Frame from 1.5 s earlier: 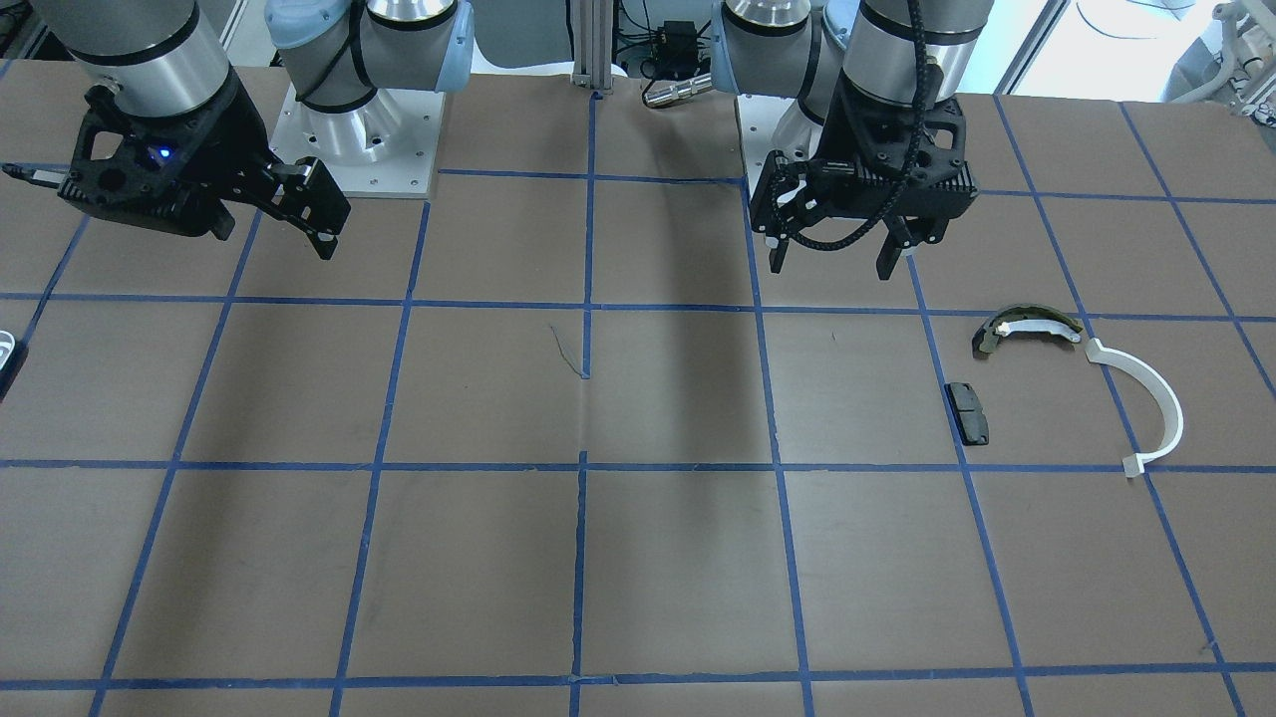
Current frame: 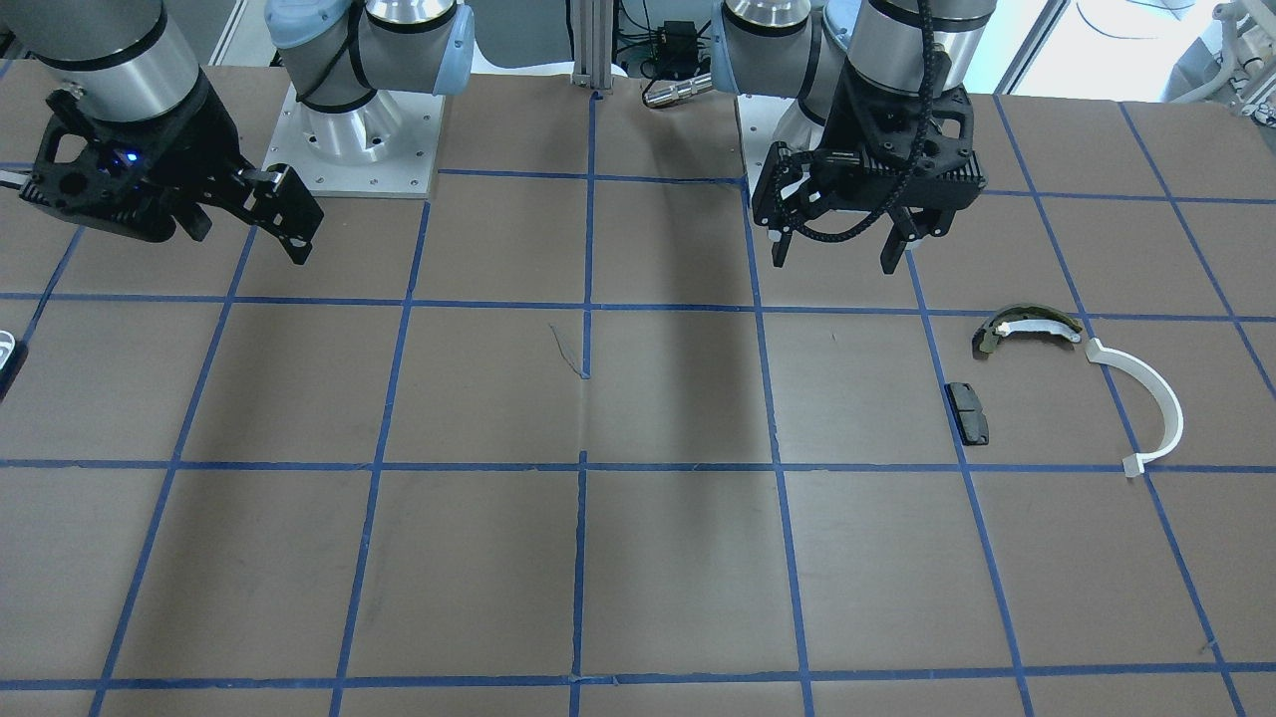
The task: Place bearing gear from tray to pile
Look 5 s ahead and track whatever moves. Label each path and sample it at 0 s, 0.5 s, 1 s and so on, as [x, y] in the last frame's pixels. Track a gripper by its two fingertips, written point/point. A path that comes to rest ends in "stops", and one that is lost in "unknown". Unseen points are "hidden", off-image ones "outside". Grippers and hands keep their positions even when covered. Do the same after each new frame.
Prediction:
robot's right gripper: [300, 256]/[207, 234] [217, 263]/[125, 244] [65, 303]/outside outside outside outside outside outside outside outside outside

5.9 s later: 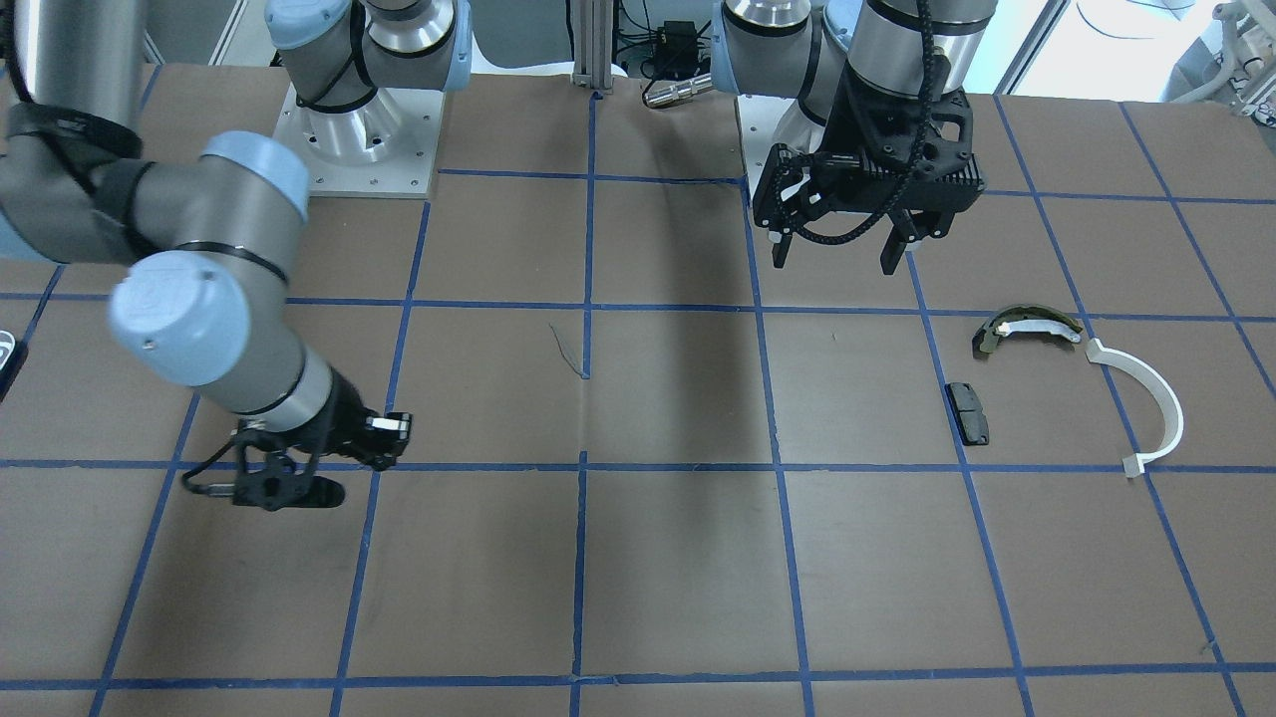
robot's left gripper: [881, 270]/[782, 264] [881, 270]/[783, 264] [886, 276]/[788, 270] [862, 314]/[772, 310] [811, 372]/[734, 368] [699, 372]/[628, 373] [652, 388]/[584, 387] [646, 398]/[583, 397] [628, 402]/[602, 402] [670, 422]/[647, 423] [812, 436]/[788, 436]
robot's right gripper: [423, 450]/[403, 449] [561, 407]/[543, 405] [618, 373]/[601, 371] [634, 379]/[595, 376] [541, 412]/[470, 400] [280, 433]/[207, 415] [100, 429]/[29, 406] outside outside outside outside

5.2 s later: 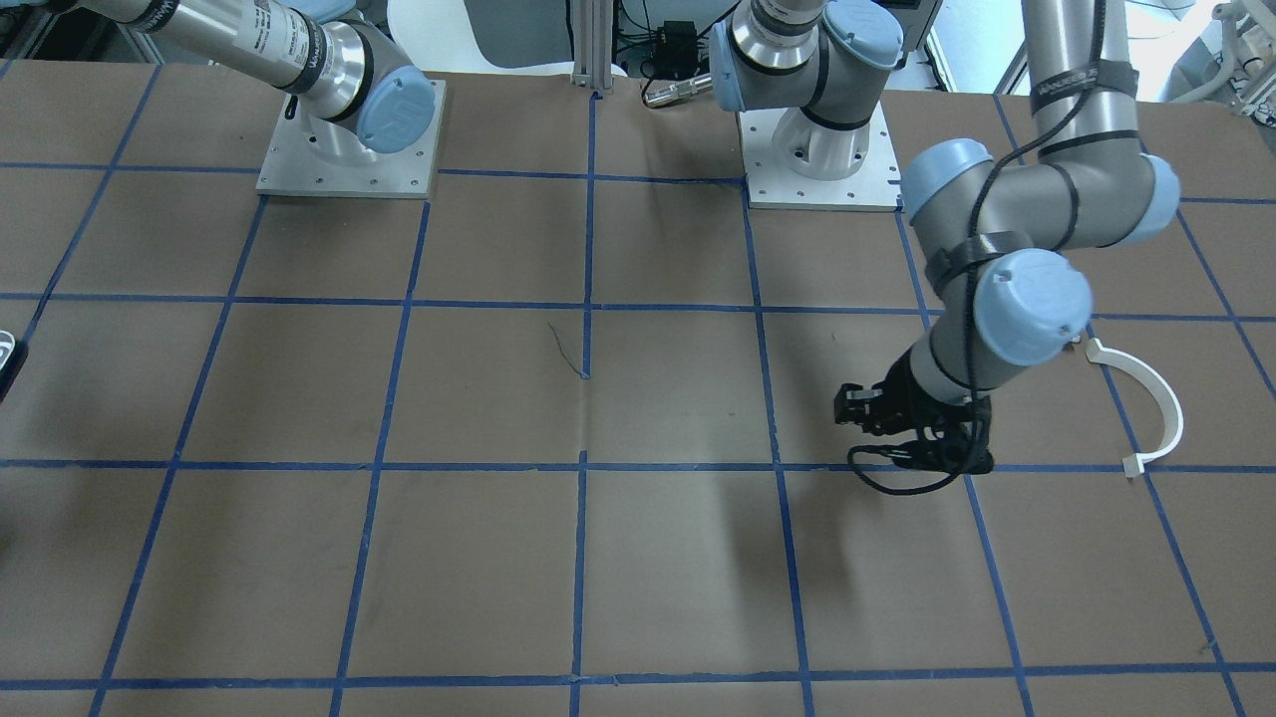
robot's left gripper: [875, 437]/[851, 436] [1011, 428]/[989, 426] [1035, 432]/[1013, 431] [1061, 428]/[1006, 426] [1037, 395]/[963, 395] [954, 321]/[869, 325] [896, 268]/[804, 264] [891, 267]/[797, 263] [893, 268]/[799, 264] [881, 281]/[789, 277] [786, 321]/[702, 317]
robot's right gripper: outside outside outside outside outside [180, 437]/[161, 434] [413, 416]/[396, 411] [566, 378]/[550, 373] [623, 377]/[606, 372] [628, 401]/[576, 384] [528, 410]/[460, 392]

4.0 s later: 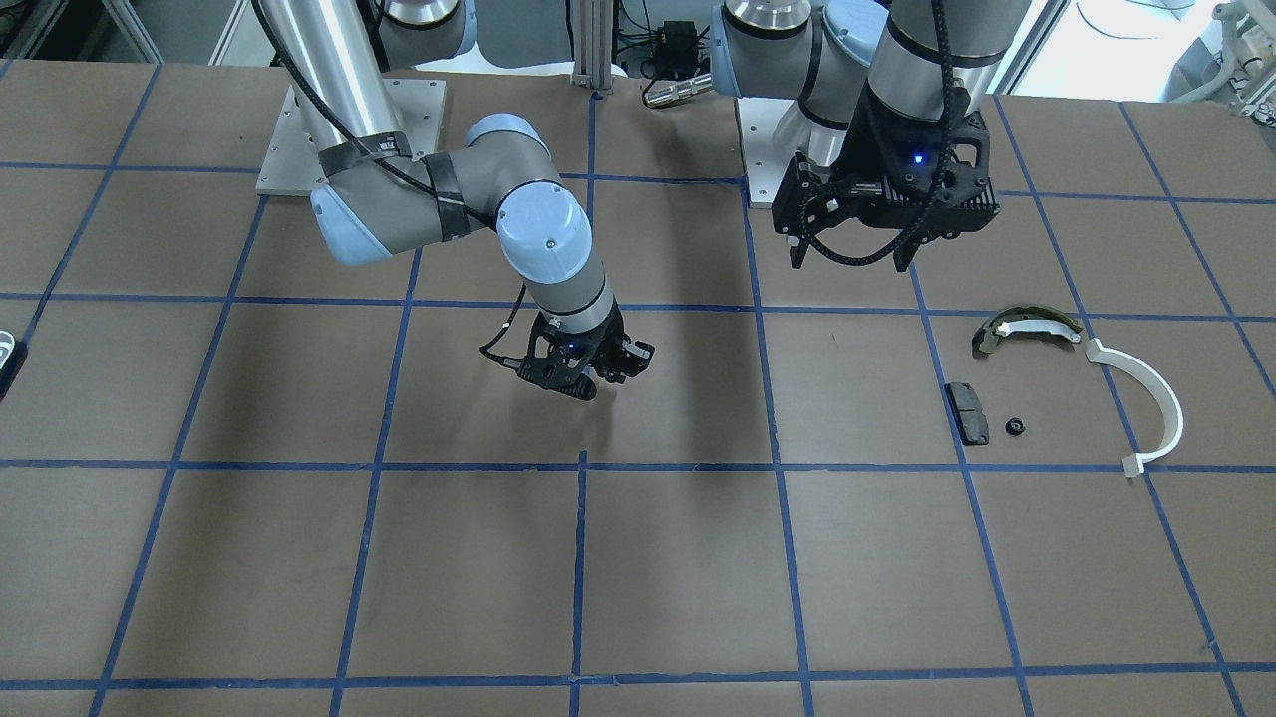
robot's left gripper: [893, 268]/[799, 264] [883, 280]/[791, 276] [794, 317]/[709, 313] [686, 367]/[612, 368] [650, 379]/[583, 380] [635, 392]/[580, 393] [615, 397]/[597, 397] [673, 420]/[654, 421] [868, 424]/[849, 426] [1007, 422]/[990, 421] [1053, 447]/[1036, 445]
robot's right gripper: [621, 377]/[605, 372] [632, 398]/[581, 382] [534, 413]/[466, 394] [453, 332]/[377, 317] [425, 267]/[342, 255] [381, 269]/[296, 256] [339, 267]/[247, 250] [328, 245]/[234, 227] [330, 237]/[235, 219] [350, 232]/[258, 217] [352, 231]/[260, 216]

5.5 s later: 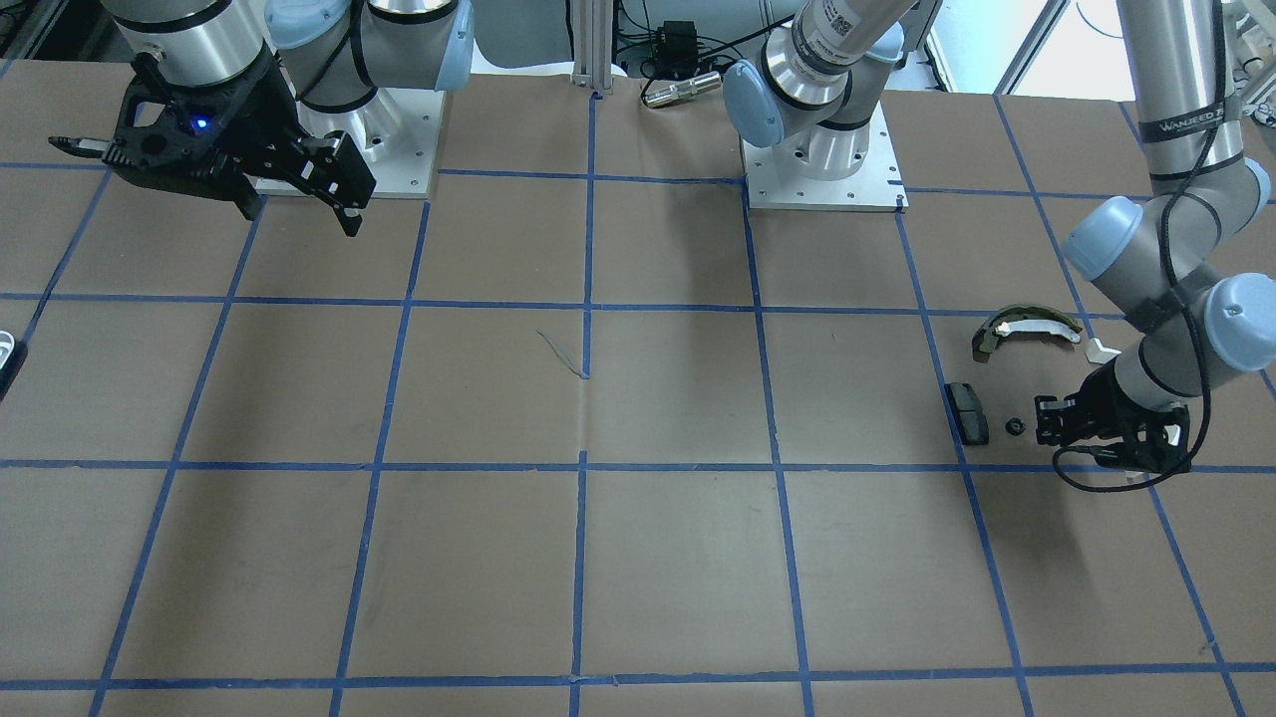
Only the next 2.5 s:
robot's left gripper: [1063, 447]/[1028, 443] [1094, 427]/[1025, 420] [1072, 384]/[996, 384] [987, 318]/[901, 328] [929, 306]/[830, 307] [926, 300]/[826, 300]

